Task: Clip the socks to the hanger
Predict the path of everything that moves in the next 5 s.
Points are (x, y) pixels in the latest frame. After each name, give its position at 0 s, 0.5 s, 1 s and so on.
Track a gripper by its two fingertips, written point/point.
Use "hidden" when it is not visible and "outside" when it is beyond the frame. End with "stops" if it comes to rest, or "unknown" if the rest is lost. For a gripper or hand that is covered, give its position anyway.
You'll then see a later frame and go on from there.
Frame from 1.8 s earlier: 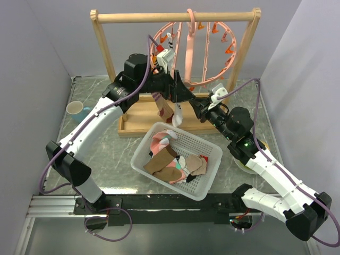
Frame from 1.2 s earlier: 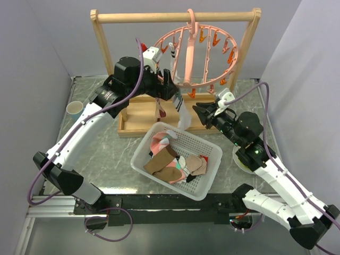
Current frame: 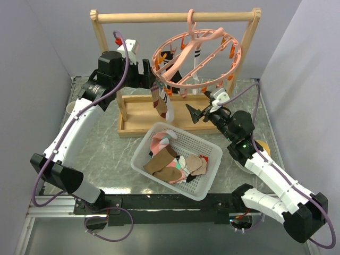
robot's left gripper: (136, 75)/(155, 78) (135, 75)/(154, 78) (134, 74)/(153, 77) (134, 76)/(152, 81) (149, 90)/(157, 107) (172, 99)/(172, 105) (160, 118)/(157, 123) (162, 104)/(166, 106) (162, 93)/(171, 95) (166, 91)/(177, 93) (171, 92)/(177, 93)
robot's right gripper: (187, 103)/(203, 91) (184, 102)/(194, 93) (185, 99)/(197, 88) (182, 98)/(191, 90) (181, 92)/(188, 85) (180, 94)/(186, 87) (180, 94)/(187, 87) (179, 96)/(185, 89) (175, 96)/(181, 89) stops

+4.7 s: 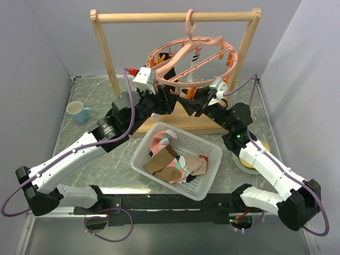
robot's left gripper: (166, 92)/(178, 95) (171, 91)/(173, 91) (172, 89)/(172, 89) (169, 89)/(182, 92) (173, 89)/(177, 91) (173, 90)/(178, 91) (173, 88)/(173, 88) (171, 87)/(171, 87) (169, 86)/(169, 86) stops
robot's right gripper: (177, 96)/(182, 89) (177, 99)/(183, 92) (178, 106)/(189, 94) (178, 108)/(187, 97) (177, 108)/(185, 98) (176, 108)/(184, 98) (177, 110)/(188, 97) (184, 124)/(198, 113) (173, 120)/(188, 103) (176, 101)/(190, 85) (175, 94)/(186, 82)

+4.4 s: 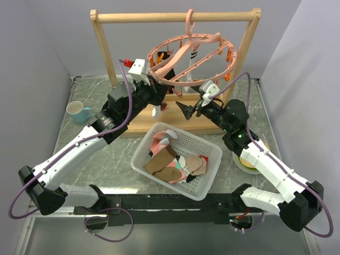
robot's left gripper: (168, 86)/(168, 86) (168, 85)/(168, 85) (167, 85)/(167, 85) (164, 88)/(164, 88) (164, 89)/(164, 89) (164, 89)/(165, 89) (188, 100)/(188, 101) (182, 94)/(183, 94) (182, 94)/(183, 94) (177, 91)/(178, 92) (168, 92)/(170, 92)
robot's right gripper: (176, 101)/(190, 86) (175, 95)/(186, 82) (173, 93)/(181, 85) (174, 91)/(174, 91) (171, 93)/(173, 92) (175, 98)/(175, 98) (179, 98)/(179, 98) (180, 106)/(191, 96) (177, 101)/(186, 92) (178, 95)/(181, 92) (175, 93)/(178, 89)

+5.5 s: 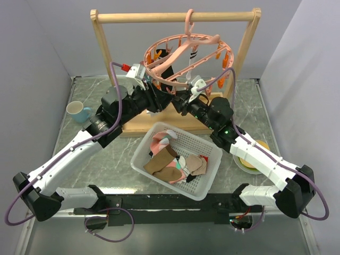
robot's left gripper: (168, 94)/(174, 95) (167, 92)/(172, 93) (167, 89)/(173, 90) (169, 89)/(169, 89) (169, 89)/(169, 89) (169, 88)/(169, 88) (169, 88)/(169, 88) (165, 91)/(173, 93) (167, 89)/(175, 92) (171, 88)/(174, 89) (173, 89)/(173, 89)
robot's right gripper: (168, 95)/(171, 92) (169, 95)/(172, 92) (169, 95)/(172, 92) (169, 95)/(172, 92) (164, 103)/(179, 89) (168, 101)/(182, 87) (171, 96)/(174, 93) (171, 95)/(173, 92) (169, 96)/(171, 94) (169, 96)/(171, 94) (167, 109)/(180, 94)

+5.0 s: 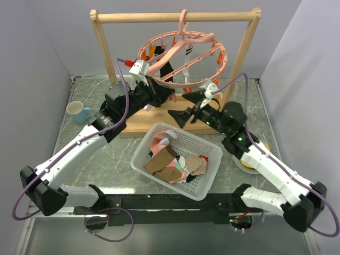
pink round clip hanger: (183, 56) (183, 58) (183, 59) (184, 59) (184, 59) (184, 57) (185, 57) (184, 59) (181, 59) (178, 60) (177, 60)
black sock with white stripes: (181, 161) (181, 161) (181, 161) (181, 161) hidden hidden (181, 160) (181, 160) (177, 148) (174, 143) (175, 150)
robot's left gripper: (173, 89)/(173, 89) (170, 88)/(171, 88) (167, 91)/(168, 91) (168, 91)/(169, 91) (169, 92)/(169, 92) (171, 93)/(171, 93) (171, 93)/(171, 93) (169, 92)/(169, 92) (164, 92)/(165, 92) (162, 92)/(163, 92) (158, 90)/(159, 91)
robot's right gripper: (168, 110)/(182, 95) (180, 153)/(190, 143) (184, 146)/(197, 143) (195, 161)/(205, 160) (174, 162)/(183, 158) (172, 159)/(180, 155) (177, 156)/(182, 153) (180, 157)/(180, 157) (184, 137)/(184, 137) (169, 126)/(169, 126) (181, 143)/(181, 143)

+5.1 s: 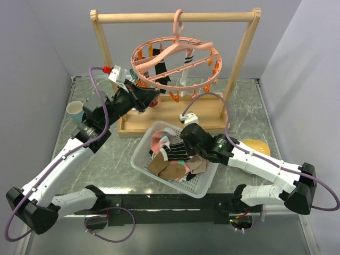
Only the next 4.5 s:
black sock with white stripes: (175, 152) (179, 156) (174, 158) hidden hidden (173, 156) hidden (173, 152) (173, 146) (175, 124)
robot's right gripper: (187, 145)/(187, 145) (186, 153)/(195, 148) (169, 166)/(172, 161) (167, 164)/(171, 159) (171, 158)/(171, 157) (167, 158)/(171, 153) (169, 162)/(171, 159) (168, 154)/(169, 154) (173, 139)/(173, 139) (173, 118)/(173, 118)

